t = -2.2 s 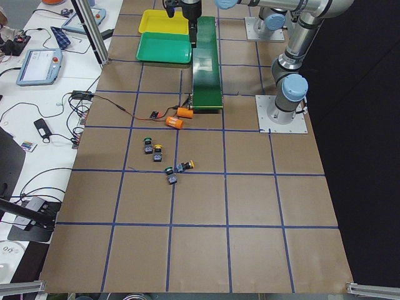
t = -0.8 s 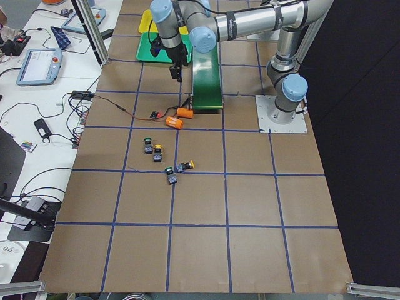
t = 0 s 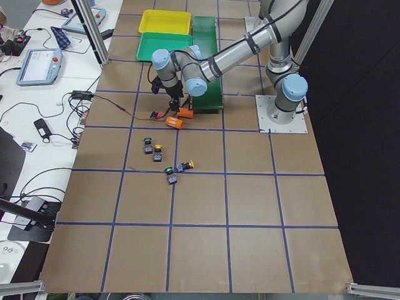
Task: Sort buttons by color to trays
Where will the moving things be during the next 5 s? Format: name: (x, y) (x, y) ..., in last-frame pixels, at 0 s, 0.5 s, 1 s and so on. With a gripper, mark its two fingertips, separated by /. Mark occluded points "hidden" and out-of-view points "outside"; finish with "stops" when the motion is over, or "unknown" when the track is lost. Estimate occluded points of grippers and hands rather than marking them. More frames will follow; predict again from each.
plain orange cylinder: (185, 113) (185, 114) (187, 111) (194, 103) (201, 96) (206, 90) (206, 91) (207, 90) (208, 88) hidden hidden
orange cylinder with white print: (174, 122) (174, 122) (173, 124) (171, 128) (168, 132) (166, 136) (164, 140) stops
robot's left gripper: (179, 112)/(182, 98) (181, 117)/(184, 104) (183, 120)/(186, 112) (177, 119)/(180, 112) (187, 104)/(193, 97) (204, 91)/(212, 87) (202, 93)/(209, 90) (197, 90)/(211, 84) (176, 96)/(192, 89) (157, 123)/(169, 111) (160, 137)/(167, 123)

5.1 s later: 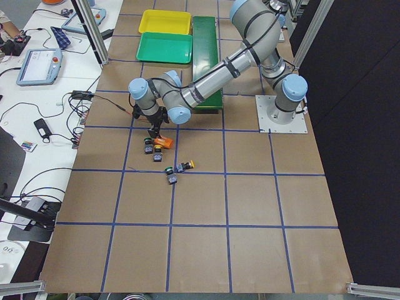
plain orange cylinder: hidden hidden (206, 75) (206, 73) (206, 71) (206, 69) (206, 66) (207, 64) (207, 62) (208, 60) (207, 58)
orange cylinder with white print: (163, 142) (164, 142) (164, 142) (166, 140) (168, 133) (171, 126) (175, 118) (186, 105) (198, 92) (205, 86) (206, 88)
yellow push button: (157, 153) (157, 153) (158, 153) (159, 152) (163, 154) (166, 155) (169, 157) stops
robot's left gripper: (161, 137)/(168, 123) (160, 142)/(167, 128) (159, 144)/(167, 131) (164, 143)/(171, 129) (166, 143)/(173, 129) (168, 140)/(173, 130) (173, 117)/(178, 110) (196, 84)/(204, 79) (201, 86)/(209, 83) (202, 89)/(211, 87) (197, 89)/(213, 85)

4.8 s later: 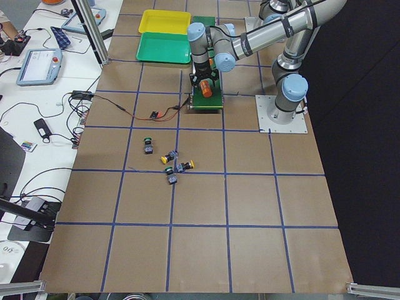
plain orange cylinder: (208, 58) (207, 56) (206, 54) (206, 52) (206, 50) hidden hidden hidden hidden hidden hidden
orange cylinder with white print: (206, 89) (206, 86) (206, 84) (205, 81) (205, 78) (205, 76) (205, 74) (204, 72) (204, 69) (204, 67) (204, 65)
green push button: (148, 146) (148, 146) (148, 146) (148, 146) (148, 146) (153, 135) (161, 117) (169, 99) (191, 83) (201, 81) (203, 83)
robot's left gripper: (201, 90)/(213, 87) (189, 92)/(205, 85) (160, 117)/(177, 111) (143, 141)/(160, 136) (143, 147)/(160, 143) (143, 147)/(158, 144) (150, 142)/(157, 139) (167, 107)/(171, 100) (192, 83)/(193, 77) (203, 89)/(204, 83) (204, 91)/(204, 82)

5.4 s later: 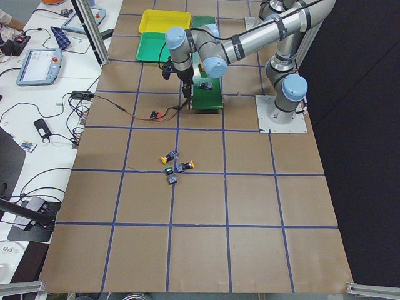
plain orange cylinder: hidden hidden (205, 33) (205, 32) (205, 30) (205, 28) (205, 27) (204, 25) (204, 23) stops
orange cylinder with white print: (204, 63) (204, 61) (204, 59) (204, 57) (204, 55) (204, 53) (204, 51) hidden hidden hidden hidden
green push button: (205, 86) (205, 83) (204, 81) (204, 79) (204, 77) (204, 74) (204, 73) hidden hidden hidden hidden
yellow push button: (169, 157) (169, 157) (169, 157) (169, 156) (169, 156) (169, 149) (173, 127) (192, 102) (207, 83) stops
robot's left gripper: (191, 99)/(192, 85) (167, 135)/(173, 120) (158, 160)/(163, 145) (166, 162)/(169, 147) (170, 163)/(172, 149) (172, 157)/(173, 151) (174, 128)/(174, 123) (195, 94)/(194, 89) (211, 87)/(210, 82) (211, 89)/(210, 83) (197, 90)/(195, 76)

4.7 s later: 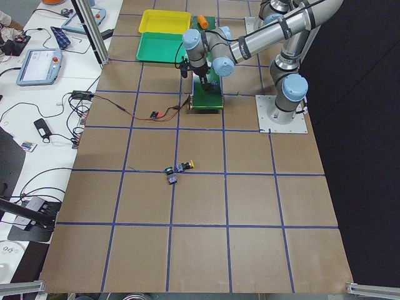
plain orange cylinder: (202, 21) (202, 20) (202, 18) (202, 17) (202, 15) (201, 13) (198, 12) stops
orange cylinder with white print: hidden (203, 42) (203, 41) (203, 39) (203, 37) (203, 35) (203, 33) (203, 31) (203, 29) stops
yellow push button: (210, 84) (210, 83) (210, 80) (210, 78) (210, 76) hidden hidden hidden hidden hidden hidden
yellow push button: (185, 166) (185, 166) (185, 166) (185, 166) (185, 166) (187, 150) (192, 120) (196, 93) (201, 91) (206, 88) (206, 86)
robot's left gripper: (206, 90)/(205, 81) (194, 100)/(192, 86) (190, 142)/(189, 126) (186, 167)/(187, 150) (183, 174)/(184, 160) (182, 167)/(183, 158) (182, 134)/(182, 126) (195, 100)/(194, 93) (204, 95)/(203, 88) (192, 98)/(193, 85) (178, 139)/(185, 124)
robot's right gripper: outside outside outside outside outside outside outside outside outside stops

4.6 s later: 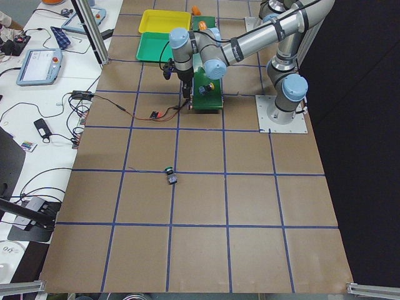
yellow push button: hidden hidden (209, 60) (209, 58) (208, 56) (208, 54) hidden hidden hidden hidden (208, 44)
yellow push button: (206, 88) (206, 86) (206, 83) (206, 81) (206, 78) (206, 76) (206, 74) hidden hidden hidden (205, 64)
green push button: (171, 176) (171, 176) (171, 176) (173, 170) (175, 163) (179, 149) (187, 118) (197, 96) (204, 88) stops
robot's left gripper: (189, 101)/(191, 88) (176, 144)/(183, 130) (163, 178)/(176, 165) (164, 187)/(178, 176) (170, 178)/(176, 172) (180, 155)/(185, 148) (189, 122)/(191, 116) (203, 98)/(202, 92) (210, 92)/(209, 86) (205, 91)/(203, 81) (193, 61)/(192, 48)
robot's right gripper: (206, 1)/outside (206, 3)/outside (205, 10)/(206, 3) (207, 18)/(208, 11) (209, 26)/(209, 19) (208, 34)/(209, 26) (209, 39)/(210, 31) (209, 39)/(210, 35) (201, 31)/(202, 28) (184, 30)/(185, 27) (179, 35)/(180, 32)

